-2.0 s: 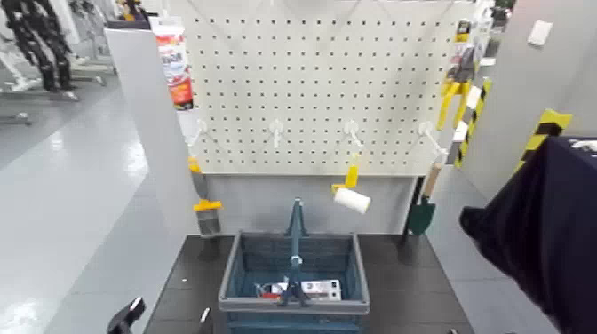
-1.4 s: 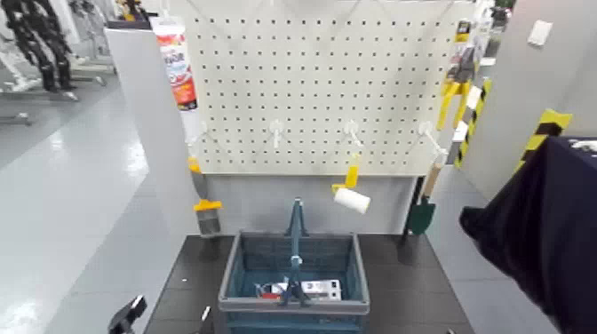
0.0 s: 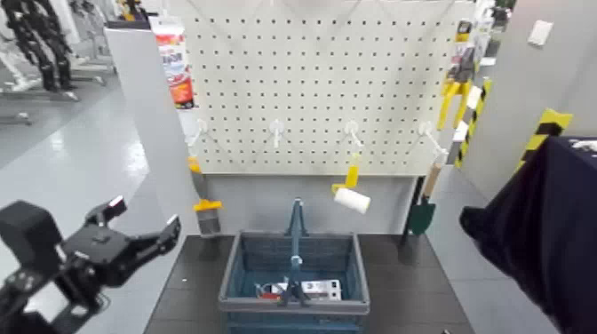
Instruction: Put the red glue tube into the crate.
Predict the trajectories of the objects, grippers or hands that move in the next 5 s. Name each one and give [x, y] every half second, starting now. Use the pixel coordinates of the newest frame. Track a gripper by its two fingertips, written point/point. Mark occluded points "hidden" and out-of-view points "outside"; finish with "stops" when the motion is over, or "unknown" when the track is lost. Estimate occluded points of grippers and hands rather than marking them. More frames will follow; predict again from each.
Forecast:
red and white glue tube: [177, 74] [177, 74] [177, 74] [177, 74] [176, 72] [178, 72] [181, 71] [183, 69] [187, 59] [213, 57] [239, 54]
robot's left gripper: [124, 205]/[177, 222] [123, 165]/[169, 181] [131, 132]/[173, 150] [129, 108]/[169, 128] [140, 94]/[175, 114] [161, 81]/[192, 102] [181, 76]/[199, 90] [192, 73]/[195, 75] [189, 51]/[193, 54] [207, 14]/[211, 17] [247, 58]/[250, 60]
robot's right gripper: outside outside outside/[439, 332] outside/[435, 331] outside/[430, 328] outside/[426, 326] stops

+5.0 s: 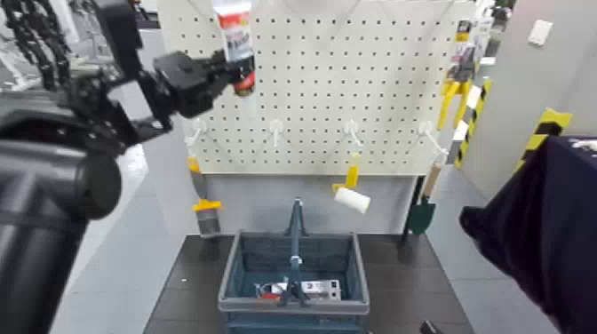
red and white glue tube: [239, 54] [256, 118] [267, 177] [264, 213] [263, 241] [261, 257] [255, 271] [249, 285] [246, 291] stops
robot's left gripper: [247, 58]/[250, 60] [263, 121]/[266, 123] [274, 176]/[276, 178] [273, 217]/[275, 219] [268, 238]/[270, 239] [261, 239]/[274, 246] [248, 233]/[274, 248] [244, 214]/[274, 235] [183, 216]/[235, 235] [147, 282]/[210, 297] [135, 322]/outside
robot's right gripper: outside/[424, 328] outside/[425, 328] outside/[426, 328] outside/[426, 328] outside/[426, 328] outside/[425, 328] outside/[426, 328] outside/[427, 329] outside/[434, 332] outside outside

